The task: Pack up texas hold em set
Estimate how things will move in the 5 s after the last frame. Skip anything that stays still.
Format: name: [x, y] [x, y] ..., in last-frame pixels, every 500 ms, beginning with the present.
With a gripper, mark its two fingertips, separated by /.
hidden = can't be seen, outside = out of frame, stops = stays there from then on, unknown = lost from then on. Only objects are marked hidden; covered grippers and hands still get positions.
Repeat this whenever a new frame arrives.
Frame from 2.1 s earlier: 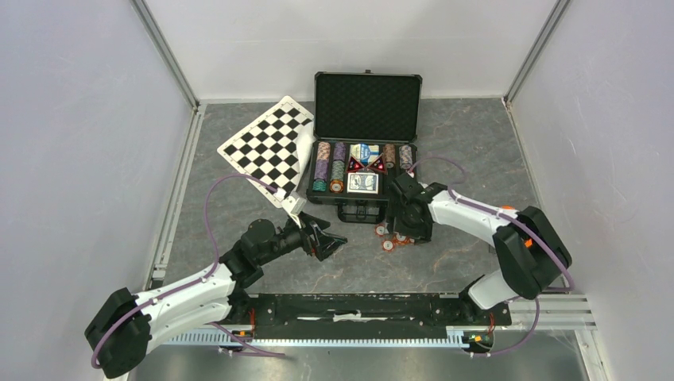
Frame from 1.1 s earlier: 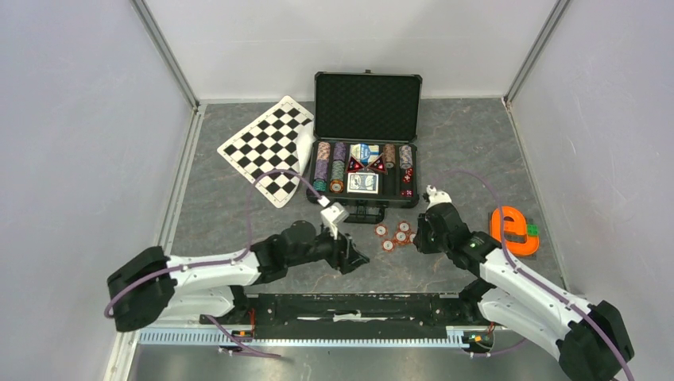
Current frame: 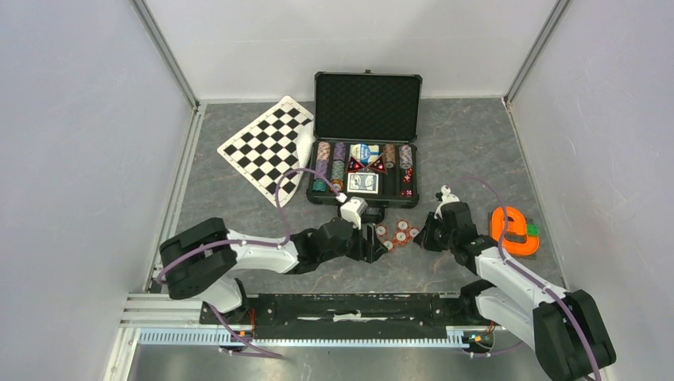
robot's left gripper: [369, 243]/[387, 249] [347, 236]/[367, 243] [317, 225]/[337, 234] [317, 227]/[337, 238] stops
robot's right gripper: [415, 239]/[415, 239] [420, 233]/[427, 234] [419, 226]/[447, 235] [392, 228]/[420, 236] [389, 231]/[414, 239] [392, 233]/[414, 240] [392, 234]/[408, 239] stops

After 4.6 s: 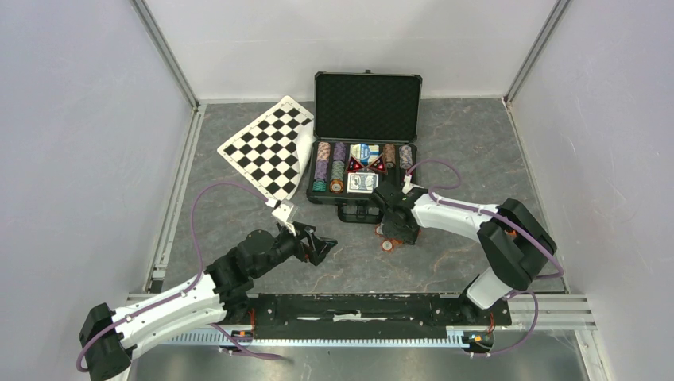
robot's left gripper: [316, 228]/[336, 240] [316, 228]/[336, 240] [316, 229]/[336, 240] [316, 230]/[336, 241] [314, 228]/[335, 238] [299, 212]/[322, 216] [298, 204]/[321, 204] [312, 198]/[329, 201] [316, 190]/[334, 194] [318, 183]/[335, 186] [324, 178]/[336, 180]
robot's right gripper: [388, 237]/[404, 242] [390, 236]/[405, 241] [394, 238]/[405, 241] [401, 239]/[412, 242] [396, 229]/[408, 230] [370, 204]/[381, 202] [341, 188]/[351, 186] [329, 182]/[339, 182] [322, 178]/[333, 181] stops

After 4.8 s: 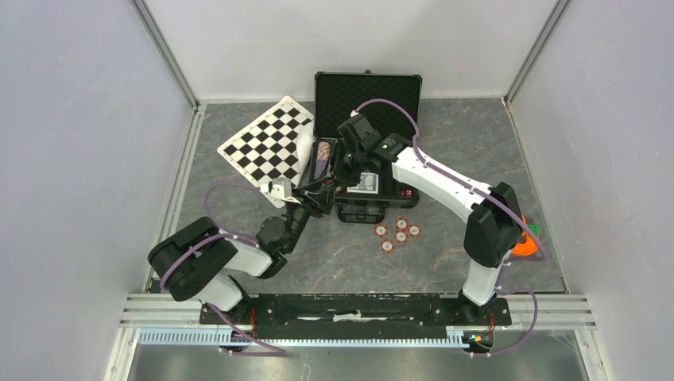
robot's left gripper: [322, 180]/[336, 182] [328, 175]/[331, 175] [329, 174]/[329, 174] [324, 182]/[324, 182] [335, 172]/[335, 172] [333, 182]/[333, 182] [337, 192]/[337, 192] [335, 190]/[335, 190] [334, 190]/[334, 190] [333, 186]/[334, 191] [333, 185]/[334, 192]
robot's right gripper: [321, 179]/[332, 183] [321, 178]/[330, 182] [320, 175]/[333, 181] [352, 166]/[373, 172] [380, 180]/[402, 171] [402, 206]/[426, 198] [406, 211]/[431, 203] [407, 215]/[431, 206] [407, 215]/[431, 207] stops

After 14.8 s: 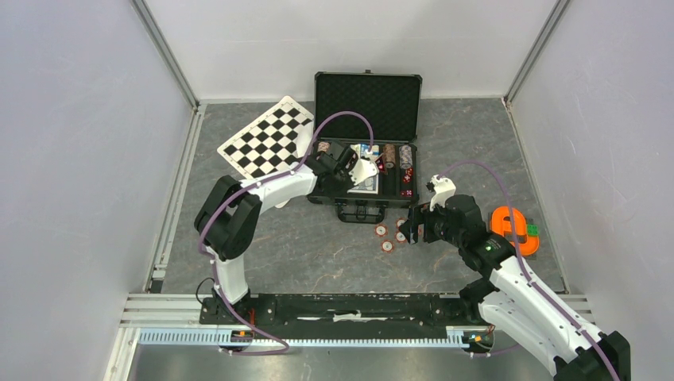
robot's right gripper: [399, 227]/[421, 220] [399, 228]/[421, 221] [400, 228]/[421, 221] [400, 229]/[421, 222] [405, 236]/[427, 228] [412, 233]/[433, 228] [413, 233]/[429, 228] [410, 232]/[426, 227] [411, 228]/[422, 225] stops

